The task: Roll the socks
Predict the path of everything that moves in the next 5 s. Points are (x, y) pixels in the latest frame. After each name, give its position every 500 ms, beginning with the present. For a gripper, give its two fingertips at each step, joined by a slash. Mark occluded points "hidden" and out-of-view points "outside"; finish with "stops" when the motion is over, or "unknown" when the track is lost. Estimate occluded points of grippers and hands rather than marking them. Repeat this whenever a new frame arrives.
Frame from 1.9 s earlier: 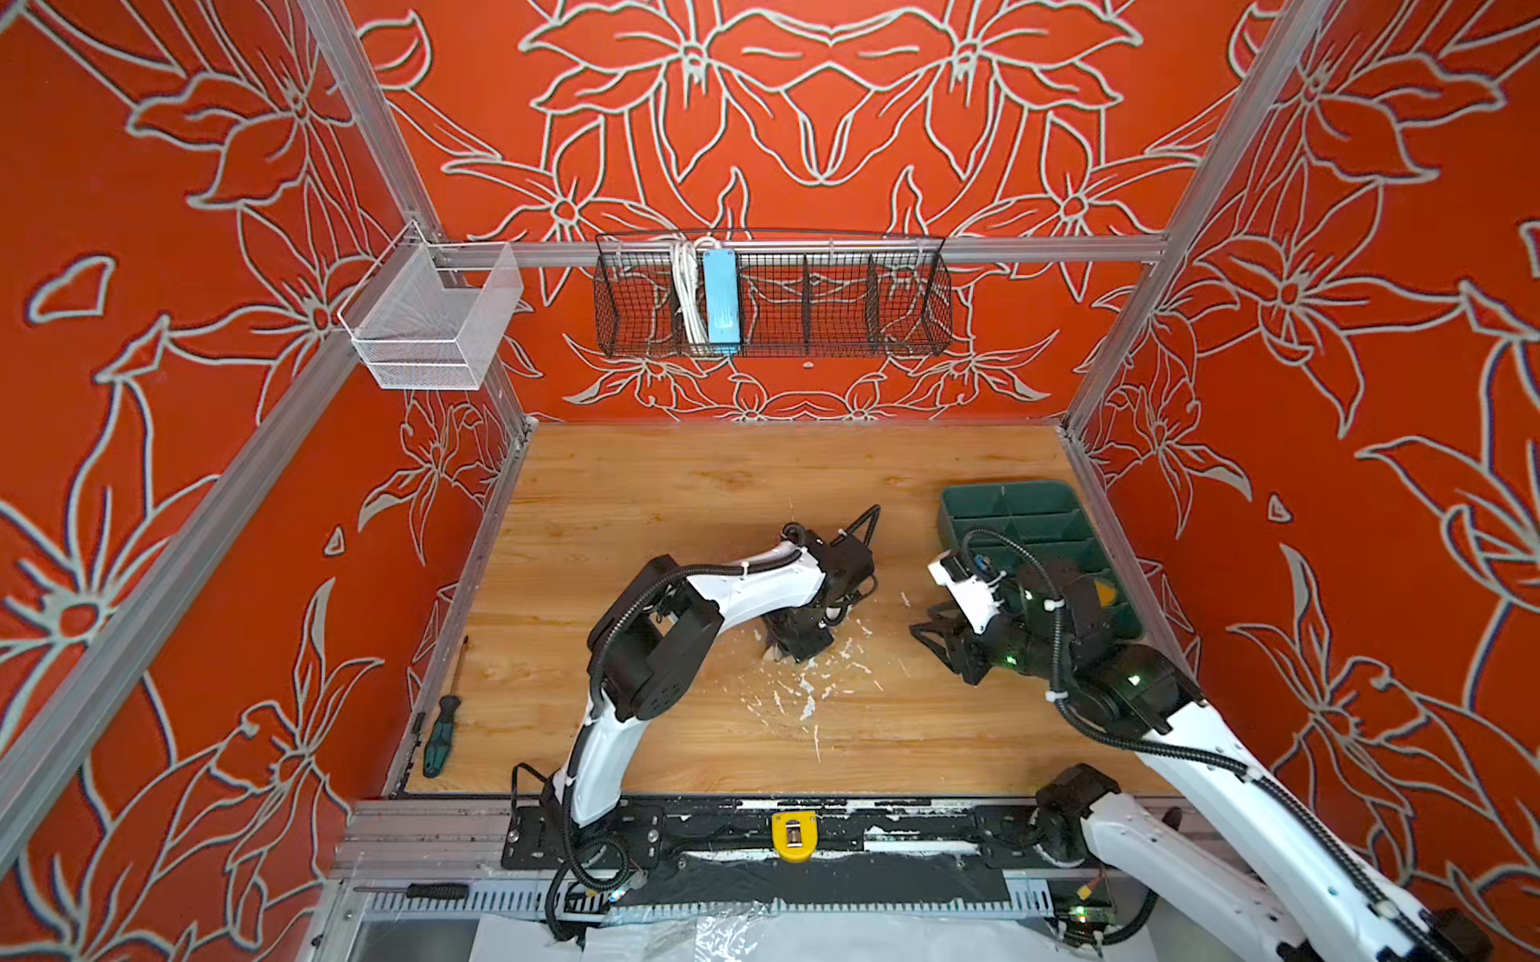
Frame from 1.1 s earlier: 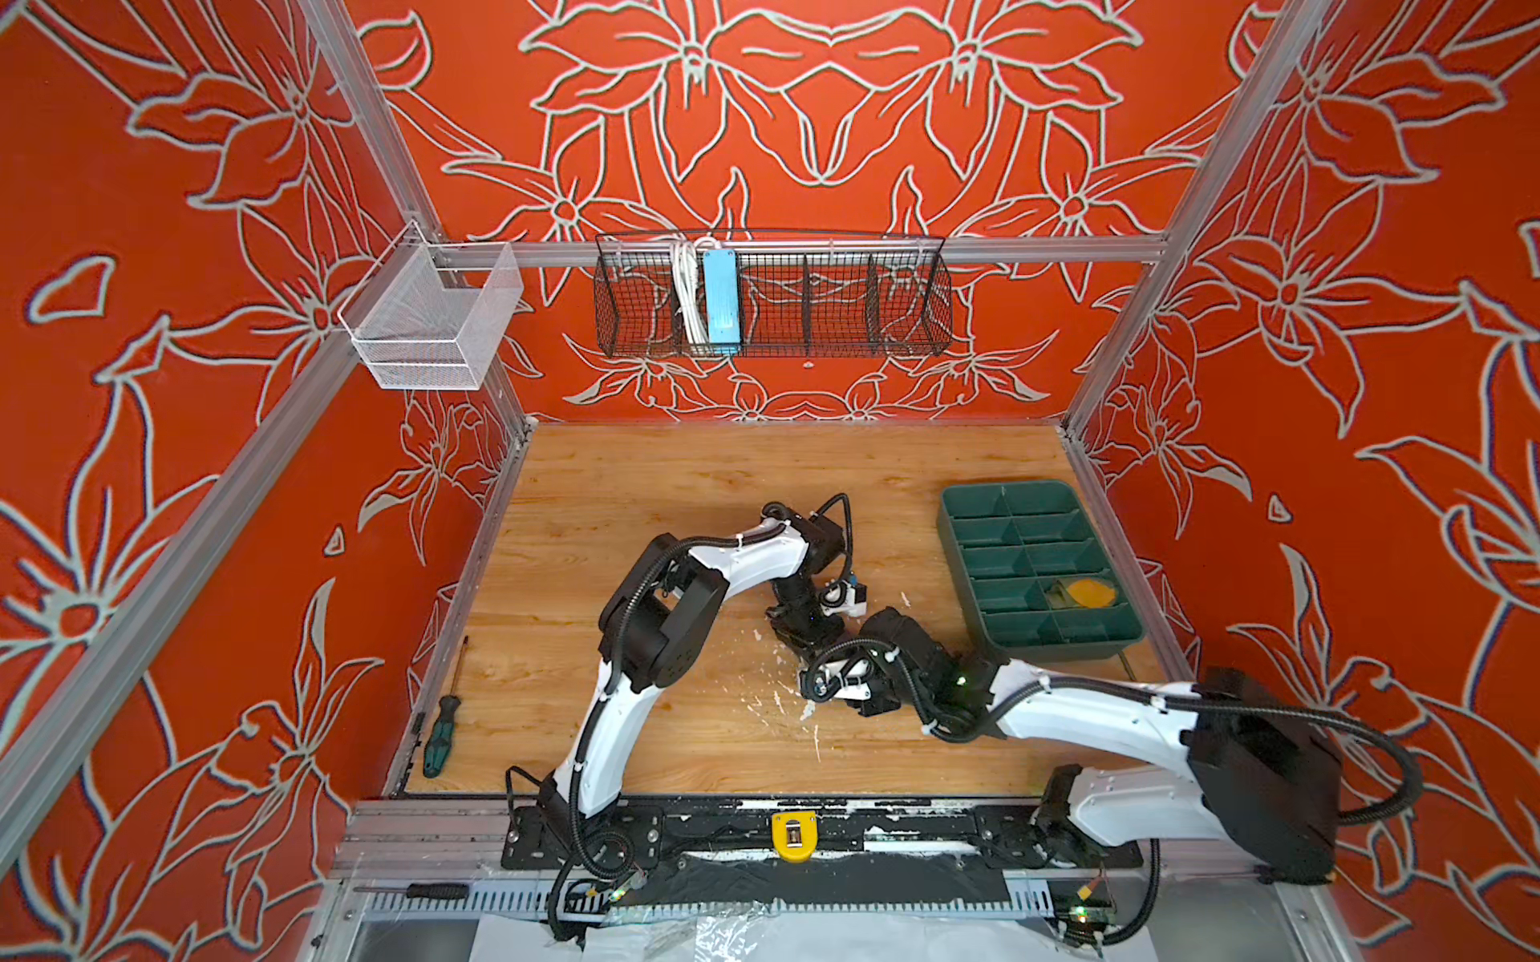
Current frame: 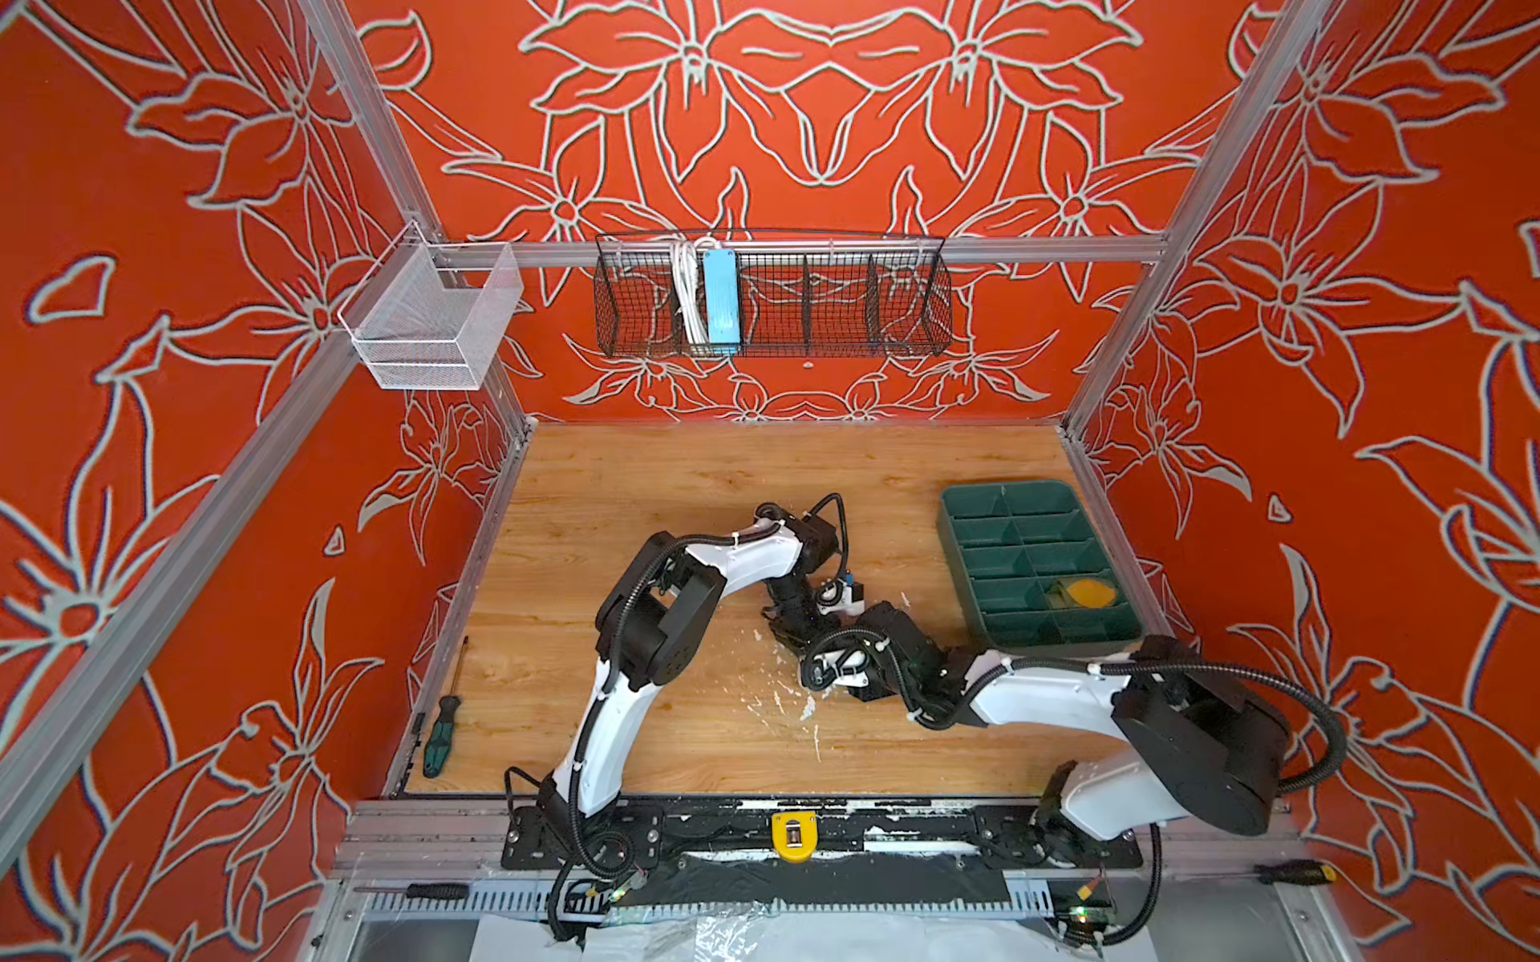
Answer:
robot's left gripper: (822, 674)/(827, 676) (822, 673)/(827, 676) (822, 672)/(826, 676) (821, 670)/(826, 674) (808, 652)/(822, 666) (773, 601)/(804, 649) (710, 499)/(760, 552) (743, 580)/(755, 648) (817, 652)/(800, 698) (816, 630)/(811, 662) (816, 650)/(814, 660)
robot's right gripper: (837, 665)/(835, 632) (850, 670)/(848, 633) (839, 666)/(841, 630) (833, 662)/(833, 645) (827, 656)/(825, 644) (814, 656)/(812, 645) (823, 665)/(822, 655) (823, 669)/(822, 659) (823, 666)/(823, 658) (827, 670)/(826, 662) (844, 676)/(845, 626)

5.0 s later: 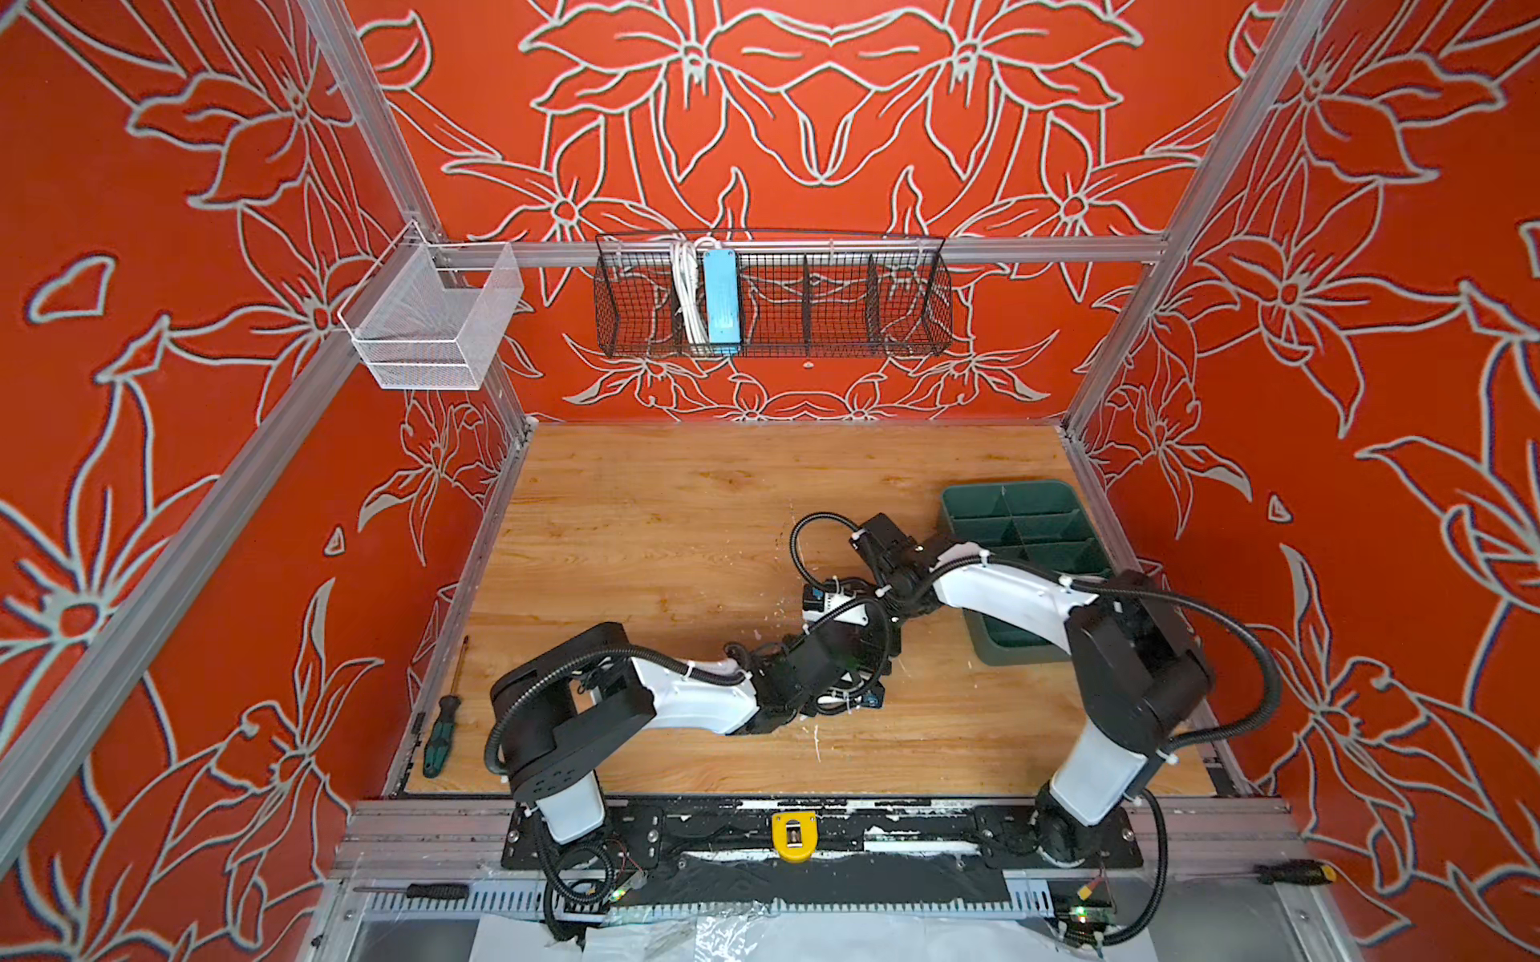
robot's left gripper: (816, 650)/(814, 660) (813, 648)/(813, 658) (821, 646)/(824, 655) (824, 651)/(829, 657) (832, 663)/(837, 667) (826, 659)/(840, 673) (789, 583)/(816, 631) (754, 509)/(774, 582) (810, 666)/(779, 714) (823, 629)/(808, 665) (816, 640)/(815, 642)
robot's right gripper: (844, 676)/(845, 626) (921, 535)/(970, 495) (950, 551)/(999, 515) (897, 690)/(890, 638) (852, 657)/(846, 619) (849, 655)/(847, 643) (840, 665)/(838, 653) stops

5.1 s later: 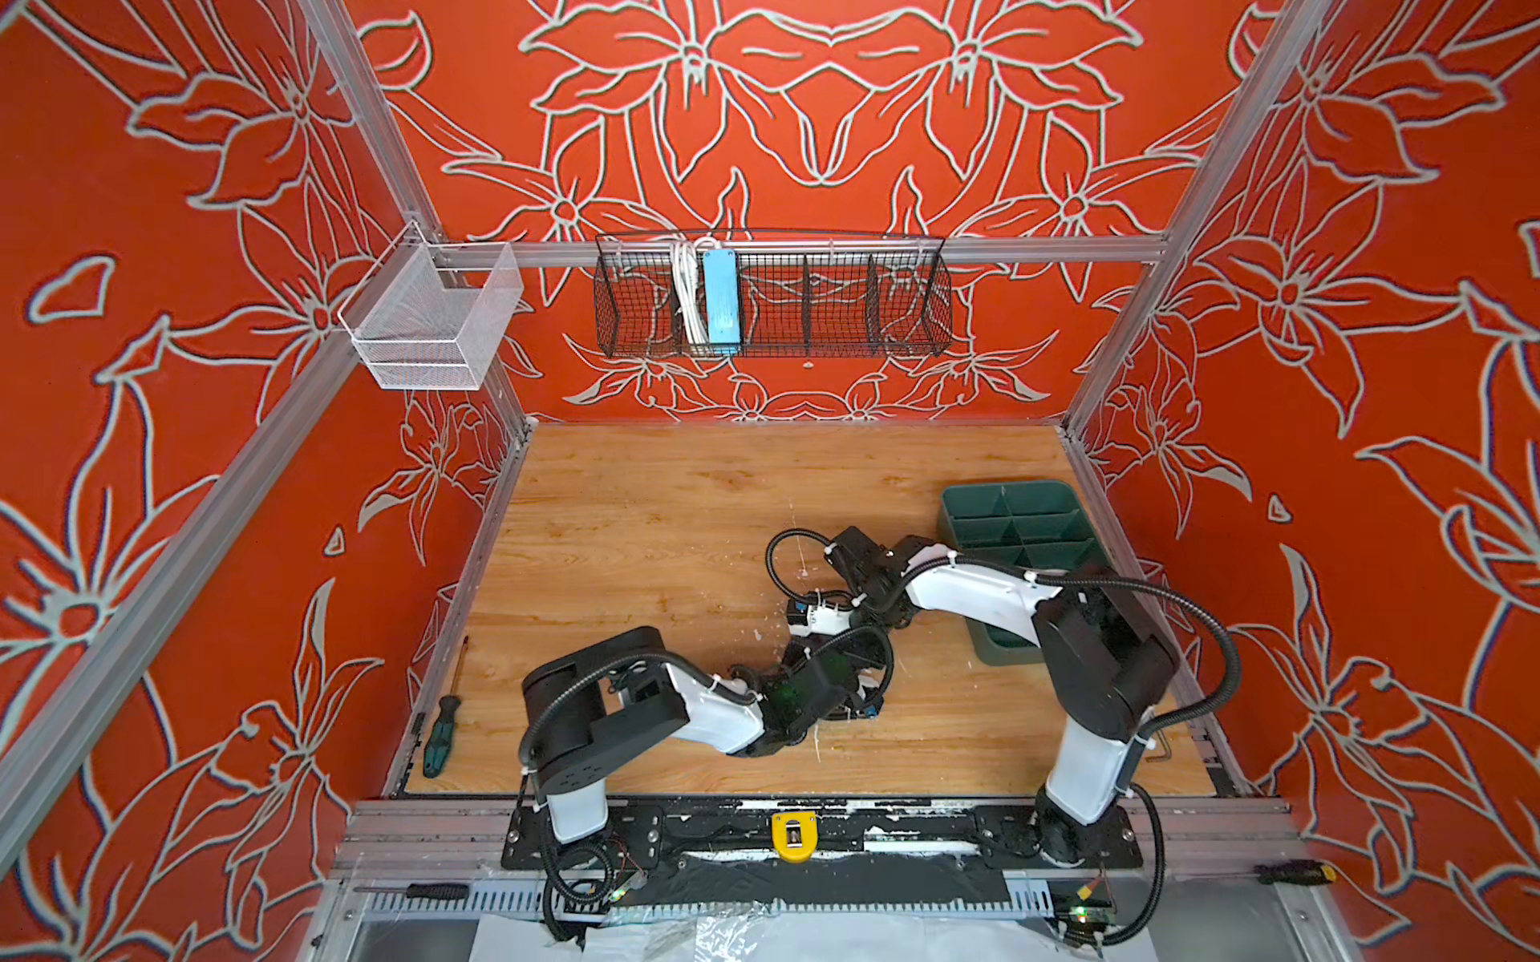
purple sock: hidden hidden (857, 669) (847, 649) (835, 628) (821, 604) (816, 574) (848, 533) (899, 545) (885, 563) (886, 571)
green divided tray: (1037, 568) (1037, 568) (1037, 568) (1037, 568) (1013, 571) (963, 575) (922, 577) stops
yellow rolled sock: hidden (1085, 592) hidden hidden (1057, 595) (1006, 597) (963, 599) stops
robot's left gripper: (818, 642)/(816, 647) (823, 661)/(821, 670) (833, 667)/(833, 676) (824, 659)/(826, 667) (817, 629)/(818, 638) (809, 609)/(810, 619) (783, 574)/(786, 586) (834, 511)/(837, 521) (879, 552)/(882, 561) (861, 562)/(864, 570) (862, 578)/(864, 586)
robot's right gripper: (839, 673)/(840, 662) (874, 638)/(900, 586) (979, 498)/(1053, 484) (966, 543)/(1028, 532) (955, 570)/(985, 569) (931, 570)/(939, 569) (810, 557)/(838, 561) (957, 496)/(1009, 514) (1009, 532)/(1066, 554) (993, 535)/(1048, 555) (988, 532)/(1042, 552)

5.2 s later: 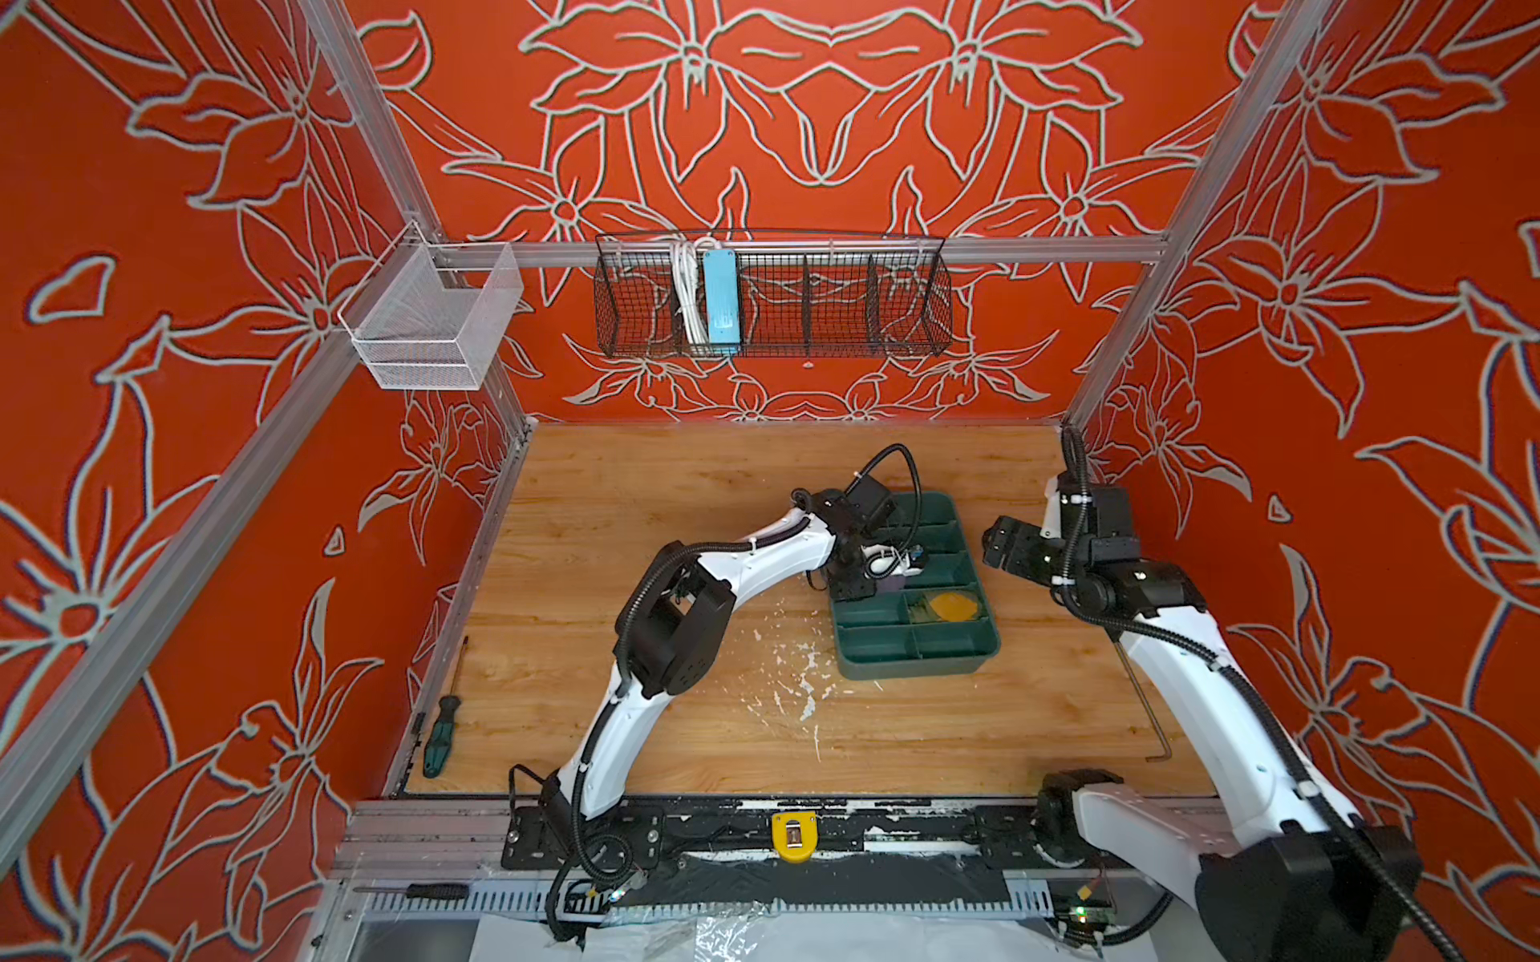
purple sock: (888, 577) (882, 577) (871, 589) (865, 592) (857, 596) (851, 596) (849, 592) (849, 592) (837, 583) (781, 541) (717, 491)
green divided tray: (910, 584) (903, 582) (900, 596) (900, 599) (897, 599) (894, 596) (890, 592) (890, 592) (876, 584) (815, 543) (747, 494)
yellow rolled sock: (950, 606) (947, 602) (942, 611) (941, 613) (941, 613) (939, 612) (936, 611) (936, 611) (921, 606) (857, 567) (786, 512)
robot's left gripper: (861, 581)/(862, 589) (859, 564)/(860, 594) (855, 552)/(849, 607) (871, 545)/(862, 605) (780, 483)/(821, 542) (701, 514)/(761, 547) (740, 510)/(798, 521) (801, 588)/(861, 595) (786, 569)/(847, 577) (676, 499)/(739, 493) (631, 523)/(694, 515)
robot's right gripper: (984, 533)/(1037, 552) (972, 536)/(1023, 555) (971, 537)/(1022, 554) (964, 536)/(1013, 554) (887, 563)/(897, 564) (842, 587)/(845, 588) (846, 516)/(878, 512) (934, 559)/(979, 563) (933, 573)/(945, 575) (851, 540)/(855, 541) (789, 473)/(801, 478)

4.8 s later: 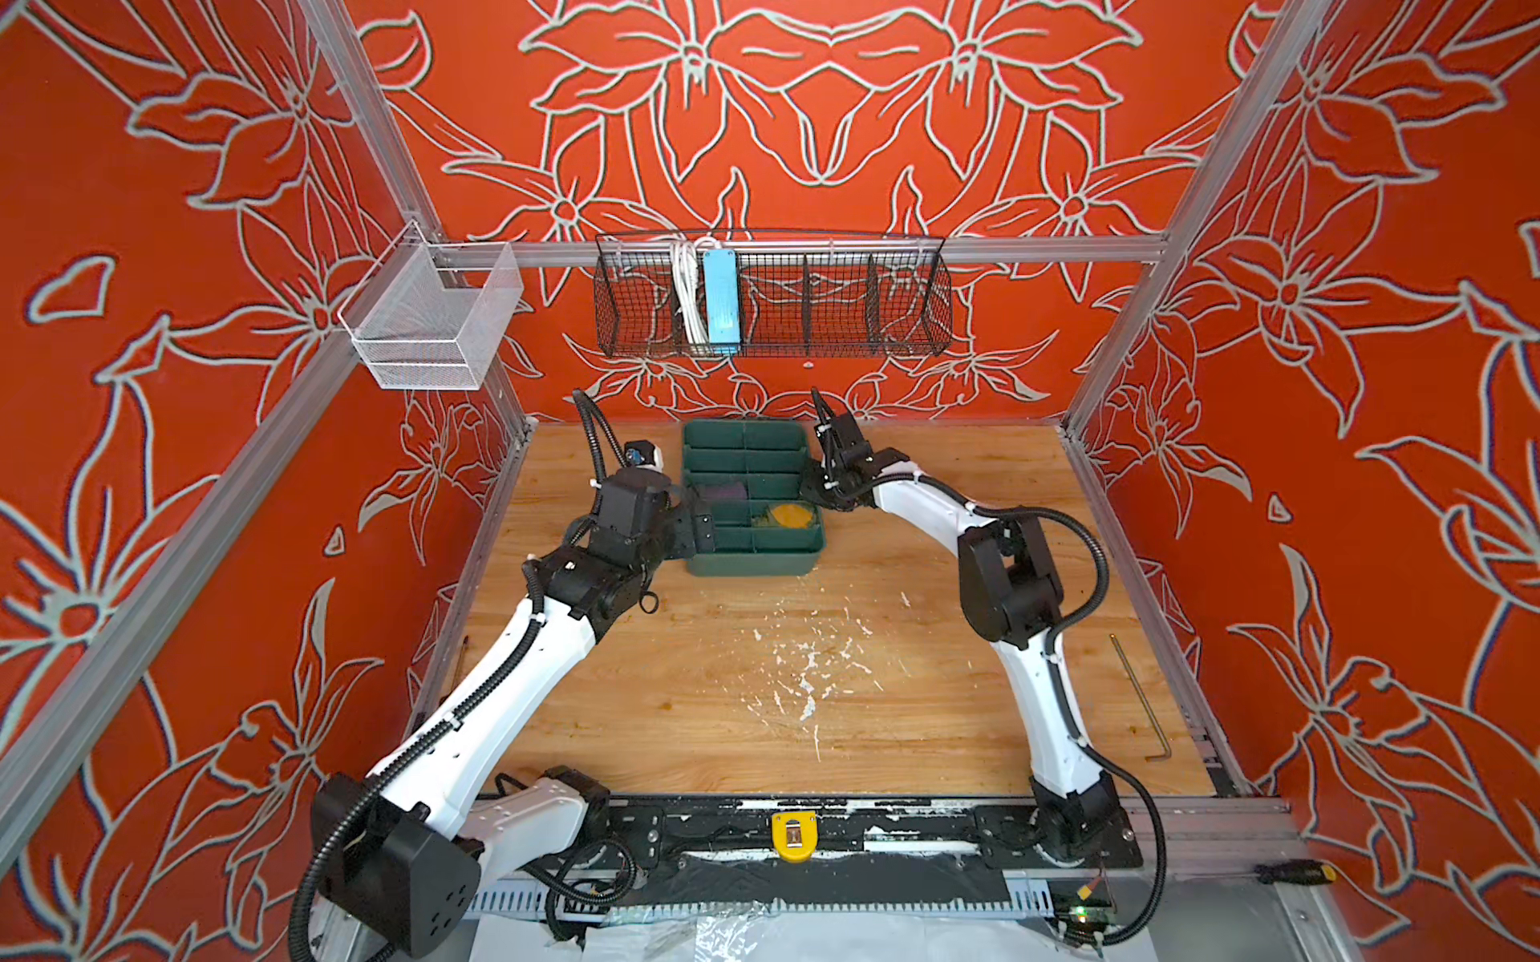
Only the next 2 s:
robot's left gripper: (641, 512)/(705, 506) (614, 516)/(677, 507) (580, 563)/(640, 552) (593, 578)/(650, 575) (600, 572)/(655, 570)
robot's right gripper: (799, 484)/(803, 486) (800, 460)/(842, 470) (961, 543)/(1025, 538) (994, 570)/(1055, 578) (976, 560)/(1034, 564)

